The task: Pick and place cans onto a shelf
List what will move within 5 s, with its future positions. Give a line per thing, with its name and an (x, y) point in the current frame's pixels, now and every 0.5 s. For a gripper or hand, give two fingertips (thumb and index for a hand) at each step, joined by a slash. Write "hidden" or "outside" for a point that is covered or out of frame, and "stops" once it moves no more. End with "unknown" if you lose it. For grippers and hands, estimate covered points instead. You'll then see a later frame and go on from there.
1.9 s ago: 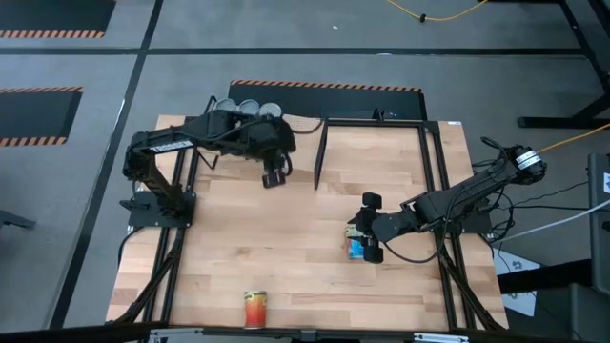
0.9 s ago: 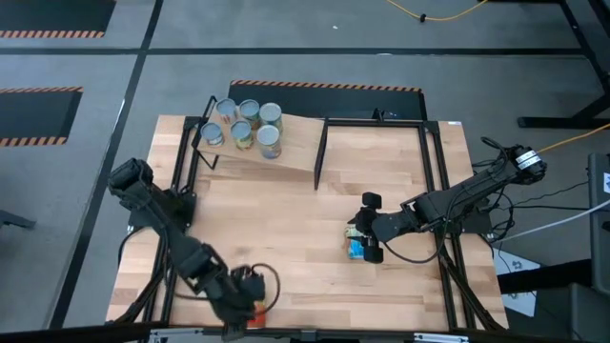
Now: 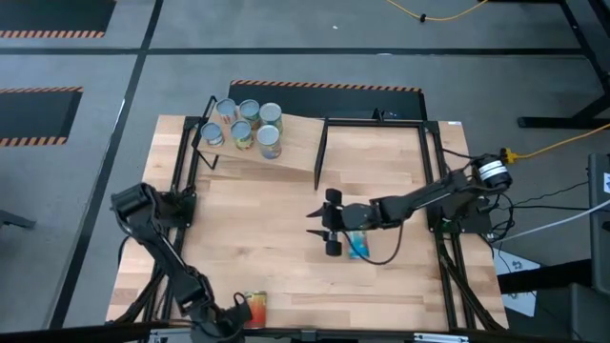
red-orange can: (255, 310) (255, 310) (261, 300) (272, 287) (283, 275) (298, 258) (323, 240) (332, 239) (337, 237) (330, 237) (327, 236)
robot's left gripper: outside (244, 333)/(247, 338) (252, 316)/(255, 322) (264, 304)/(266, 311) (276, 291)/(276, 298) (290, 270)/(290, 277) (312, 249)/(312, 256) (325, 238)/(325, 245) (328, 240)/(328, 247) (328, 249)/(327, 256) (327, 248)/(327, 255)
robot's right gripper: (307, 231)/(307, 217) (300, 229)/(301, 216) (300, 234)/(301, 221) (297, 233)/(297, 220) (297, 233)/(298, 220) (309, 240)/(309, 227) (322, 261)/(318, 247) (334, 253)/(332, 239) (335, 222)/(337, 209) (331, 222)/(330, 210) (328, 227)/(325, 215)

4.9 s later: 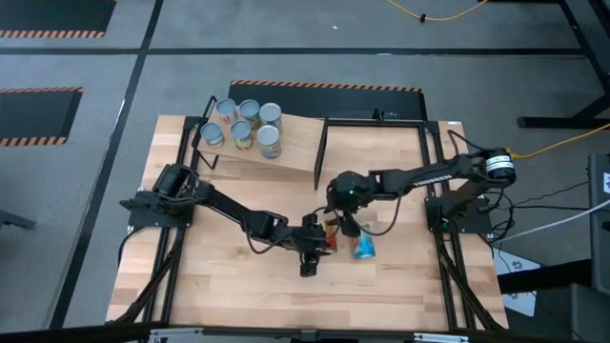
red-orange can: (327, 236) (326, 237) (327, 235) (327, 233) (324, 232) (317, 228) (312, 232) (306, 220) (303, 171) (311, 116) (314, 116)
blue and green can: (362, 241) (354, 242) (349, 243) (348, 243) (352, 243) (359, 242) (365, 241) (368, 240) (364, 241) (358, 242) (352, 243)
robot's left gripper: (327, 247)/(328, 254) (326, 248)/(326, 255) (326, 248)/(325, 255) (325, 247)/(325, 254) (324, 246)/(324, 253) (324, 251)/(324, 258) (305, 255)/(304, 263) (271, 244)/(271, 252) (263, 238)/(263, 245) (264, 234)/(264, 242) (268, 223)/(269, 230)
robot's right gripper: (327, 224)/(324, 213) (331, 235)/(327, 225) (332, 234)/(330, 229) (331, 233)/(330, 230) (329, 232)/(329, 232) (329, 232)/(328, 231) (330, 235)/(330, 235) (323, 227)/(323, 227) (322, 179)/(322, 179) (331, 121)/(331, 121) (332, 115)/(332, 115)

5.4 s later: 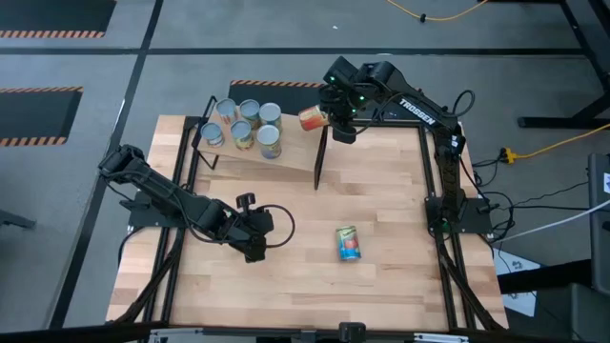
red-orange can: (315, 116) (315, 124) (312, 133) (312, 132) (312, 130) (313, 129) (291, 129) stops
blue and green can: (348, 243) (352, 243) (360, 242) stops
robot's left gripper: (268, 223)/(269, 230) (271, 213)/(273, 220) stops
robot's right gripper: (332, 123)/(332, 123) (331, 129)/(331, 129) (330, 136)/(330, 136) (333, 132)/(333, 132) (336, 129)/(336, 129) (332, 132)/(332, 131) (331, 132)/(331, 130) (329, 133)/(329, 126) (326, 131)/(326, 118) (315, 104)/(314, 94) (304, 118)/(301, 110)

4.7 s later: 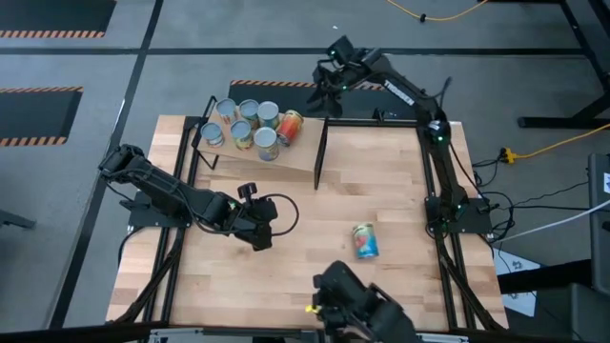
red-orange can: (290, 128) (290, 128) (289, 128) (288, 128) (285, 126) (281, 123) (281, 120) (283, 122) (293, 118) (302, 113) (308, 114)
green and yellow can: (270, 118) (270, 118) (269, 118) (268, 118) (266, 115) (262, 111) stops
robot's right gripper: (309, 112)/(308, 103) (303, 118)/(301, 111) (302, 123)/(299, 115) (300, 126)/(297, 118) (299, 124)/(298, 120) (298, 123)/(298, 122) (298, 122)/(298, 122) (301, 125)/(301, 125) (306, 127)/(306, 126) (317, 120)/(317, 120) (329, 112)/(329, 112)

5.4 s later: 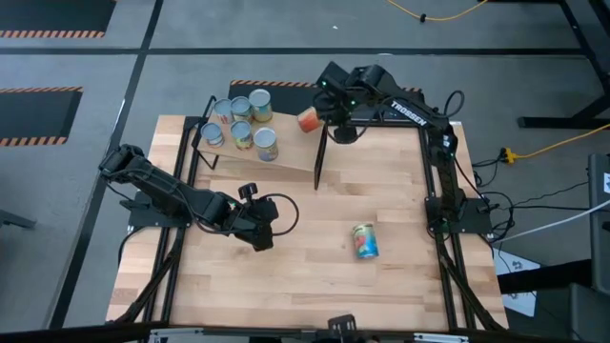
red-orange can: (312, 118) (309, 125) (306, 131) (306, 131) (308, 130) (304, 127) (304, 127) (304, 127) (305, 129) (296, 129) (291, 130)
robot's left gripper: (273, 210)/(275, 217) (273, 210)/(275, 217) (273, 210)/(275, 217) (273, 210)/(275, 217) (273, 210)/(275, 217) (273, 210)/(275, 217) (273, 210)/(275, 217) (273, 210)/(275, 217) (273, 210)/(275, 217) (275, 209)/(277, 217) (289, 172)/(291, 180)
robot's right gripper: (331, 120)/(331, 120) (330, 124)/(330, 124) (327, 129)/(327, 129) (325, 133)/(325, 133) (326, 131)/(326, 130) (324, 123)/(324, 122) (325, 123)/(324, 122) (326, 123)/(326, 122) (327, 124)/(325, 121) (328, 123)/(326, 120) (339, 115)/(338, 112)

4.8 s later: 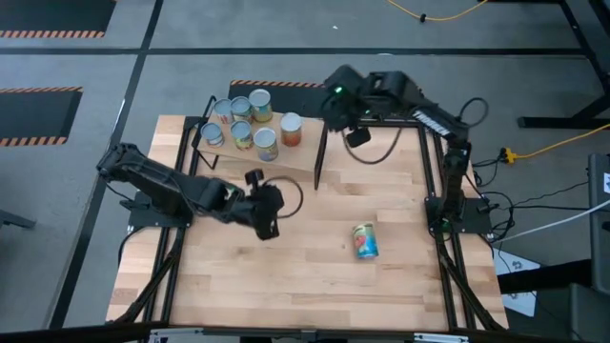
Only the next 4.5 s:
green and yellow can: (261, 106) (261, 106) (261, 106) (261, 106) (262, 110) (265, 116) stops
hand on the left: outside outside outside (214, 301)/(208, 288) (227, 315)/(222, 300) (234, 330)/(231, 316) (235, 336)/(234, 324) outside outside outside
robot's left gripper: (282, 197)/(284, 204) (284, 114)/(288, 122) (248, 58)/(254, 63) (250, 67)/(255, 71) (262, 83)/(266, 87) (272, 92)/(275, 96) (269, 82)/(272, 87) (254, 99)/(257, 105) (246, 114)/(249, 121) (249, 119)/(252, 127)
robot's right gripper: (334, 119)/(332, 115) (341, 112)/(340, 108) (338, 118)/(337, 114) (337, 122)/(336, 119) (328, 124)/(326, 121) (323, 125)/(321, 122) (307, 136)/(305, 133) (293, 146)/(291, 143) (293, 142)/(292, 139) (295, 127)/(294, 124)

